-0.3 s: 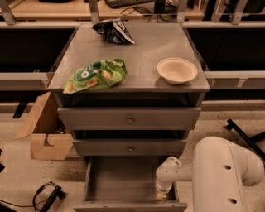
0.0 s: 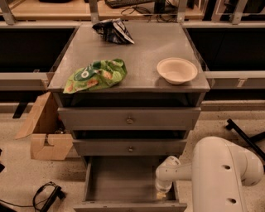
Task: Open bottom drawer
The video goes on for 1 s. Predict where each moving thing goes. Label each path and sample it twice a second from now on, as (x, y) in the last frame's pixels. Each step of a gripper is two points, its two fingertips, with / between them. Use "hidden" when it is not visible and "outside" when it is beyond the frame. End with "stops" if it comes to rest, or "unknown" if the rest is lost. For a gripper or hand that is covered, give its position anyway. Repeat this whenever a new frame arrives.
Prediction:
white robot gripper with yellow fingers: (159, 205)/(163, 200) (159, 200)/(163, 196) (161, 194)/(166, 190)

